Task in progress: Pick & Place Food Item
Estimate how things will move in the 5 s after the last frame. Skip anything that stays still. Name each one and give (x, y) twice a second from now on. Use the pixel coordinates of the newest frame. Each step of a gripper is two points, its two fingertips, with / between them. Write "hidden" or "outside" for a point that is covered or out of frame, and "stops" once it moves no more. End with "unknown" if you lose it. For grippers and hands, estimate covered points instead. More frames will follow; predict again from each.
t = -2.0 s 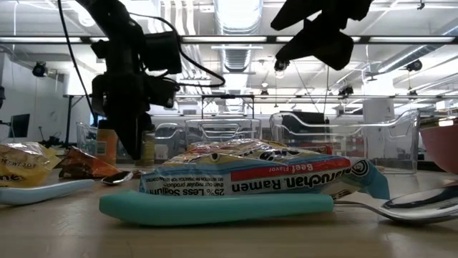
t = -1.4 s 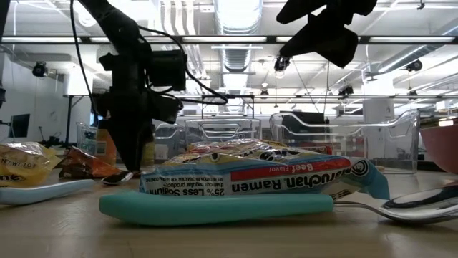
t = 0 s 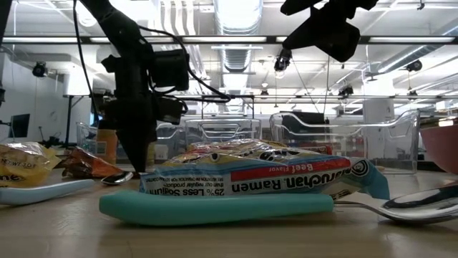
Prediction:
orange snack packet: (89, 165) (94, 165) (100, 166) (100, 166) (101, 166) (104, 166) (111, 165) (145, 127) (205, 51) (222, 41) (230, 36)
robot's left gripper: (136, 182)/(135, 182) (142, 142)/(142, 142) (114, 138)/(114, 132) (106, 150)/(105, 127) (112, 157)/(108, 149) (103, 179)/(96, 179) (108, 180)/(107, 180) (138, 141)/(139, 139) (216, 54)/(219, 50) (232, 45)/(236, 42) (235, 43)/(237, 39)
robot's right gripper: (286, 15)/(286, 46) (285, 15)/(286, 46) (285, 15)/(286, 46) (285, 15)/(285, 46) (282, 17)/(284, 47) (282, 16)/(284, 47) (282, 16)/(284, 47) (270, 13)/(280, 42) outside/(266, 4) (247, 6)/(260, 22) (239, 9)/(253, 25)

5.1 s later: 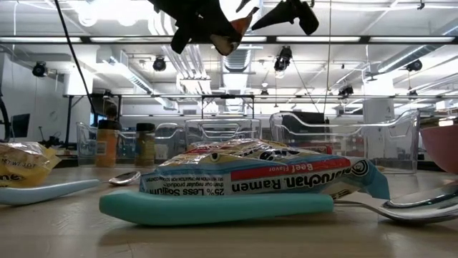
orange snack packet: (230, 35) (234, 31) (237, 26) (241, 15) (244, 3) (243, 1) (242, 1) (241, 1) (225, 5) (192, 33) (160, 82)
robot's left gripper: (235, 42)/(238, 38) (237, 39)/(240, 36) (231, 33)/(241, 10) (204, 1)/outside outside outside outside outside outside (190, 19)/(190, 19) (160, 68)/(160, 68)
robot's right gripper: (238, 12)/(252, 28) (243, 22)/(244, 22) (247, 8)/(247, 8) outside outside outside outside outside outside outside outside

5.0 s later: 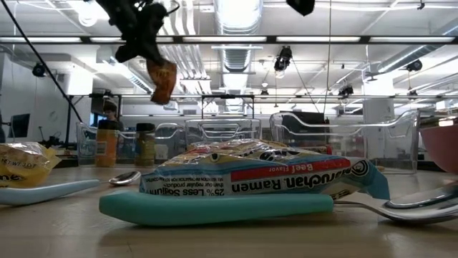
orange snack packet: (162, 80) (141, 102) (129, 128) (125, 143) (124, 145) stops
robot's left gripper: (162, 66)/(162, 66) (142, 89)/(142, 89) (131, 115)/(131, 115) (127, 129)/(127, 129) (125, 132)/(126, 132) (125, 126)/(130, 125) (124, 110)/(130, 109) (114, 85)/(120, 82) (77, 63)/(82, 54) (8, 97)/(16, 93) outside
robot's right gripper: outside outside outside outside outside outside/(294, 1) outside/(294, 1) outside/(292, 8) (305, 13)/(308, 32) (307, 26)/(310, 43) (308, 21)/(310, 40)

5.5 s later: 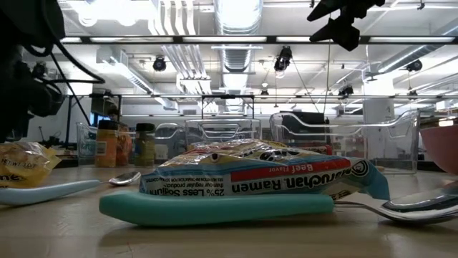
purple spoon with blue handle: hidden hidden hidden hidden (44, 147) (80, 117) (152, 77) (202, 51) (227, 36) (235, 23) (237, 23)
robot's left gripper: outside outside outside outside (32, 155)/(33, 155) (94, 119)/(95, 118) (177, 67)/(178, 67) (212, 59)/(212, 58) (233, 34)/(233, 33) (237, 22)/(238, 21) (238, 20)/(238, 20)
robot's right gripper: (308, 21)/(310, 40) (308, 21)/(310, 39) (308, 20)/(310, 39) (308, 20)/(310, 39) (308, 20)/(310, 39) (301, 13)/(304, 33) (281, 14)/(286, 34) (247, 25)/(256, 45) (230, 28)/(240, 45) (229, 26)/(238, 43) (230, 35)/(232, 39)

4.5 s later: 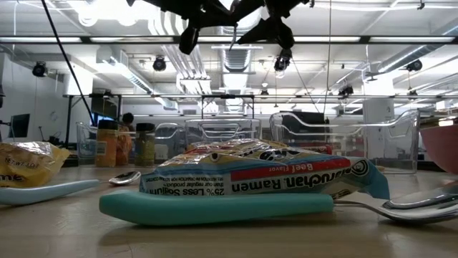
purple spoon with blue handle: (235, 23) (237, 23) (238, 24) (245, 24) (265, 30) (301, 59) (341, 93) (339, 113) (338, 133) (339, 139) (340, 145)
robot's left gripper: (237, 22)/(238, 21) (238, 20)/(238, 20) (237, 24)/(238, 20) (236, 25)/(238, 19) (234, 26)/(235, 19) (204, 22)/(205, 17) (187, 32)/(188, 26) (184, 27)/(185, 21) stops
robot's right gripper: (229, 26)/(238, 43) (230, 35)/(232, 39) (231, 34)/(231, 35) (238, 35)/(238, 35) (254, 33)/(254, 33) (315, 66)/(315, 66) (342, 103)/(342, 103) (345, 122)/(345, 122) (345, 144)/(345, 144) (343, 157)/(343, 157) (344, 155)/(344, 155)

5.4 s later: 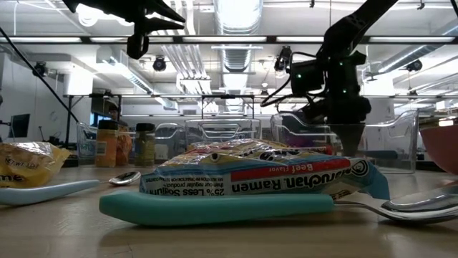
purple spoon with blue handle: (341, 150) (342, 151) (342, 153) (342, 156) (343, 161) stops
robot's left gripper: (184, 28)/(185, 22) (184, 28)/(185, 22) (184, 28)/(185, 22) (184, 28)/(185, 22) (184, 28)/(185, 22) (184, 28)/(185, 22) (184, 29)/(185, 23) (182, 31)/(184, 25) (187, 43)/(188, 37) (193, 39)/(194, 33) (196, 36)/(197, 31)
robot's right gripper: (350, 161)/(350, 161) (349, 164)/(349, 164) (349, 164)/(349, 164) (350, 165)/(350, 165) (354, 167)/(353, 167) (354, 168)/(352, 167) (348, 157)/(347, 156) (344, 122)/(344, 124) (348, 89)/(347, 94) (364, 81)/(360, 86) (366, 131)/(366, 131)

